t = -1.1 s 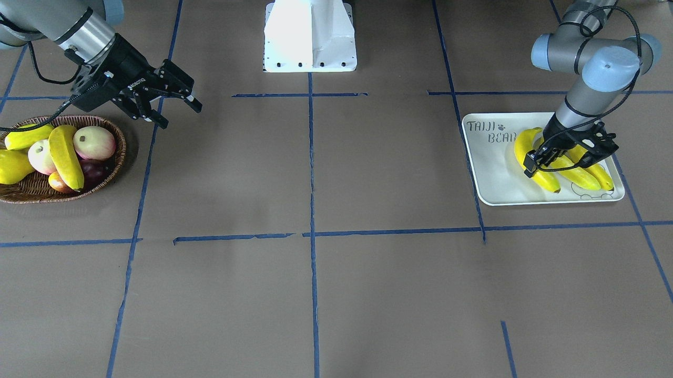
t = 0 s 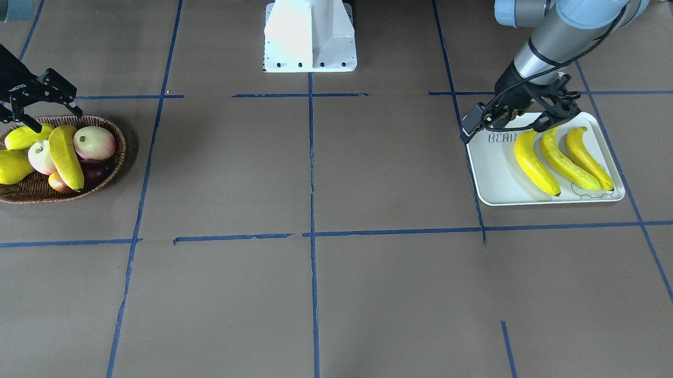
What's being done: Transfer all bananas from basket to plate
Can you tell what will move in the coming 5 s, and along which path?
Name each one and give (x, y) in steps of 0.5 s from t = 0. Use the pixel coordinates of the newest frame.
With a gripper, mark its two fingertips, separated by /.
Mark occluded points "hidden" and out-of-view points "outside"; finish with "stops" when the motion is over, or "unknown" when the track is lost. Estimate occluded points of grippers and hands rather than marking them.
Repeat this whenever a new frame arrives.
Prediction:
yellow banana: (64, 156) (64, 156) (63, 158) (48, 152) (49, 145) (101, 138) (198, 121) (292, 105) (296, 103) (299, 102) (303, 100)
robot's left gripper: (494, 131)/(465, 141) (478, 127)/(447, 138) (477, 127)/(447, 138) (477, 127)/(447, 138) (468, 126)/(438, 136) (419, 118)/(387, 125) (375, 106)/(344, 104) (337, 113)/(303, 110) (316, 120)/(282, 119) (308, 118)/(280, 118) (300, 122)/(287, 122)
robot's right gripper: (82, 116)/(46, 130) (80, 126)/(44, 139) (76, 132)/(48, 142) (56, 137)/(40, 142) (45, 112)/(32, 120) (106, 115)/(95, 124) (244, 100)/(231, 109) (294, 77)/(282, 87) (301, 73)/(289, 83) (301, 72)/(289, 82) (305, 62)/(281, 83)

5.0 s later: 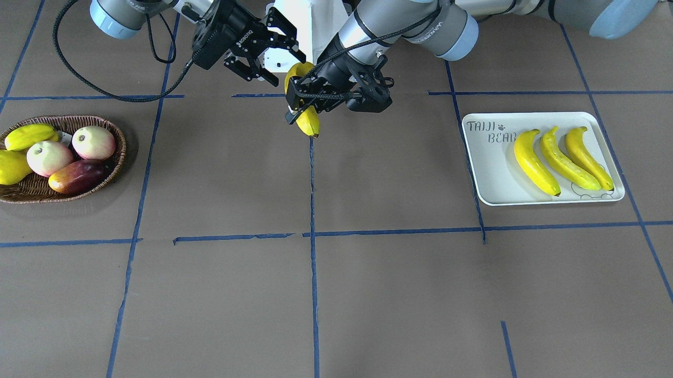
yellow banana: (303, 100) (377, 122) (450, 143) (493, 158) (503, 164) (508, 167) stops
robot's left gripper: (300, 122)/(288, 122) (350, 146)/(339, 147) (458, 176)/(449, 180) (507, 174)/(499, 180) (522, 171)/(504, 181) (542, 161)/(511, 170) (625, 154)/(583, 157) outside outside stops
robot's right gripper: (305, 62)/(281, 83) (288, 64)/(257, 87) (237, 99)/(197, 112) (192, 122)/(149, 132) (172, 127)/(127, 137) (82, 148)/(30, 160) outside outside outside outside outside

